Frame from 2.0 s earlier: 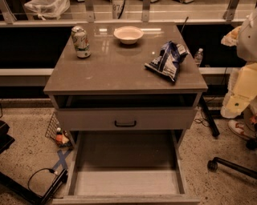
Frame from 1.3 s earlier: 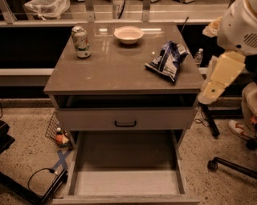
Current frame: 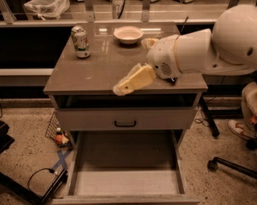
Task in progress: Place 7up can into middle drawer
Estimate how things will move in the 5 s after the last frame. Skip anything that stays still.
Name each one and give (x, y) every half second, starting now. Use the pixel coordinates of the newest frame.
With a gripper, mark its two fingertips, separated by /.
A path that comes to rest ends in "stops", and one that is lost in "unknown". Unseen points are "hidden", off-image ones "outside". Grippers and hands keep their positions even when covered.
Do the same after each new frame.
7up can: (81, 42) (81, 42) (81, 42) (81, 42) (81, 42) (81, 42) (81, 42) (80, 42) (80, 41) (79, 41) (77, 28)
robot gripper: (116, 91)/(142, 42) (112, 83)/(145, 38) (105, 72)/(140, 32) (96, 59)/(132, 25) (87, 46)/(124, 18) (76, 42)/(111, 19) (71, 41)/(103, 22) (71, 40)/(93, 28) (70, 38)/(89, 28) (69, 37)/(84, 28) (67, 24)/(82, 15)

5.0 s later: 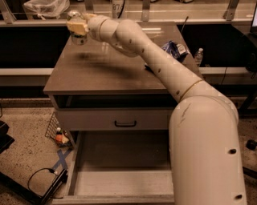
7up can: (77, 28) (82, 15) (87, 12) (94, 52) (123, 111) (127, 123) (125, 128) (120, 141) (115, 154) (110, 162) (106, 162)
robot gripper: (67, 24)/(82, 15) (70, 9)/(86, 0) (73, 4)/(91, 0) (79, 46)/(101, 34) (112, 108)/(129, 96) (117, 120)/(133, 108) (116, 127)/(131, 114) (112, 142)/(124, 127) (108, 157)/(117, 140) (105, 166)/(112, 149) (101, 166)/(108, 149)

